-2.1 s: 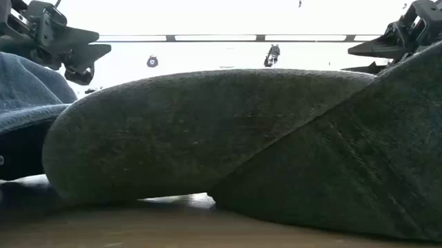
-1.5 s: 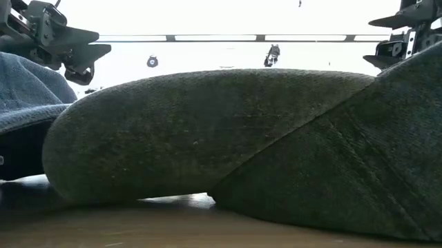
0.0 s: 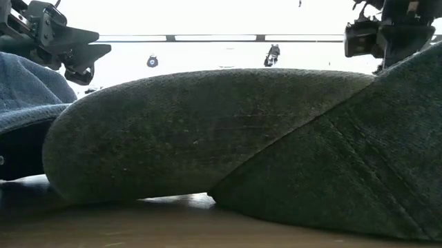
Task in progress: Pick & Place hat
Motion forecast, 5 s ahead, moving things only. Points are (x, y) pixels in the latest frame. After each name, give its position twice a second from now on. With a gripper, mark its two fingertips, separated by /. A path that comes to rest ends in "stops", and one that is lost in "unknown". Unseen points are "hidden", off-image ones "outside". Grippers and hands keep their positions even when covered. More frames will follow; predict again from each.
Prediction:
olive green cap: (271, 143) (271, 142) (271, 141) (271, 140) (278, 140) (282, 141) (282, 141) (283, 142) (287, 143) stops
dark blue-grey cap: hidden hidden hidden hidden hidden hidden hidden hidden hidden (374, 76) (359, 68)
robot's right gripper: (382, 95)/(376, 115) (324, 107)/(303, 117) (305, 149)/(279, 155) (297, 158)/(270, 164) (325, 117)/(305, 130) (382, 102)/(365, 109) (392, 129)/(373, 132) (395, 153)/(374, 152) (333, 61)/(333, 61) outside outside

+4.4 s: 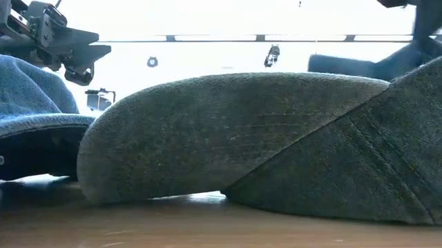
dark blue-grey cap: (376, 77) (362, 69) (347, 62) (333, 54) hidden hidden hidden hidden (379, 32) (356, 34) (352, 33)
robot's left gripper: (109, 55)/(99, 44) (109, 54)/(99, 44) (109, 55)/(99, 44) (109, 55)/(99, 44) (109, 56)/(99, 45) (109, 57)/(99, 46) (109, 58)/(99, 47) (109, 58)/(99, 48) (109, 60)/(99, 50) (114, 40)/(107, 23) (111, 17)/(105, 1)
robot's right gripper: (423, 62)/(423, 62) outside (362, 50)/(362, 50) (375, 64)/(375, 64) outside outside outside outside outside outside outside

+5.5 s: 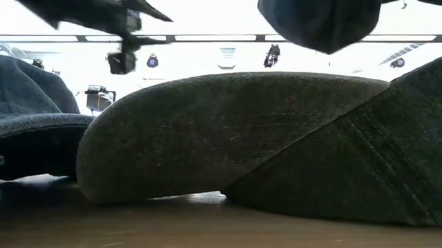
dark blue-grey cap: (323, 17) (327, 15) (335, 38) (307, 36) (296, 34) (285, 32) hidden hidden hidden hidden hidden
robot's left gripper: (177, 49)/(180, 31) (294, 27)/(298, 1) (321, 28)/(331, 5) (296, 80)/(309, 68) (283, 72)/(296, 67) (254, 42)/(264, 35) (196, 24)/(202, 19) outside outside outside outside
robot's right gripper: outside outside (379, 44)/(379, 45) (342, 43)/(342, 44) (324, 43)/(324, 44) (315, 40)/(315, 40) (321, 23)/(321, 24) outside outside outside outside

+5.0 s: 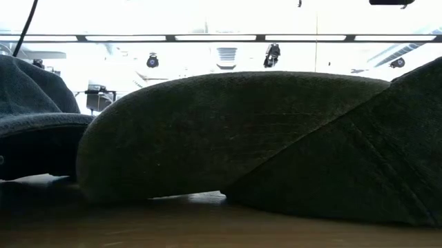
dark blue-grey cap: hidden hidden hidden hidden (280, 44) (232, 68) (206, 103) hidden hidden hidden hidden
robot's left gripper: outside outside outside outside (240, 23)/(241, 22) (214, 45)/(214, 44) (192, 83)/(192, 83) (201, 107)/(202, 107) (195, 109)/(198, 108) (205, 105)/(208, 103) (196, 99)/(198, 98)
robot's right gripper: outside outside outside outside/(385, 7) outside/(404, 9) outside/(402, 10) outside/(401, 15) outside/(401, 30) outside/(398, 34) (382, 26)/(383, 55) (290, 59)/(291, 74)

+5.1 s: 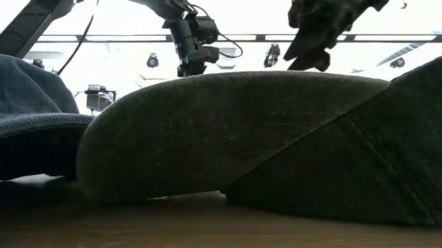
robot's left gripper: (200, 96)/(201, 95) (199, 104)/(200, 104) (205, 99)/(206, 99) (199, 89)/(200, 90) (165, 102)/(166, 105) (180, 119)/(181, 123) (184, 127)/(184, 131) (165, 104)/(165, 107) (229, 49)/(225, 44) (306, 56)/(313, 50) (341, 80)/(354, 73)
robot's right gripper: (281, 68)/(284, 81) (237, 96)/(241, 100) (223, 121)/(225, 121) (220, 127)/(221, 127) (224, 127)/(225, 127) (226, 128)/(227, 128) (235, 132)/(236, 132) (254, 109)/(255, 110) (329, 98)/(329, 99) outside outside

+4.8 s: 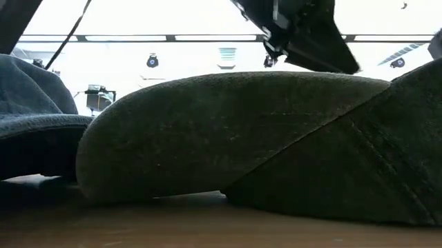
dark teal-blue cap: hidden hidden hidden hidden hidden hidden hidden (385, 48) (378, 42) (371, 37) (339, 53)
robot's left gripper: (339, 71)/(350, 65) (316, 99)/(328, 93) (318, 91)/(335, 84) (358, 87)/(373, 81) (381, 123)/(399, 120) (388, 134)/(405, 129) (333, 99)/(343, 93) (298, 13)/outside (287, 41)/(304, 23) (308, 31)/(324, 10) (313, 25)/(314, 25)
robot's right gripper: outside outside outside outside outside outside outside (389, 59)/(389, 59) (376, 34)/(376, 34) (370, 19)/(370, 19) (384, 22)/(375, 22)

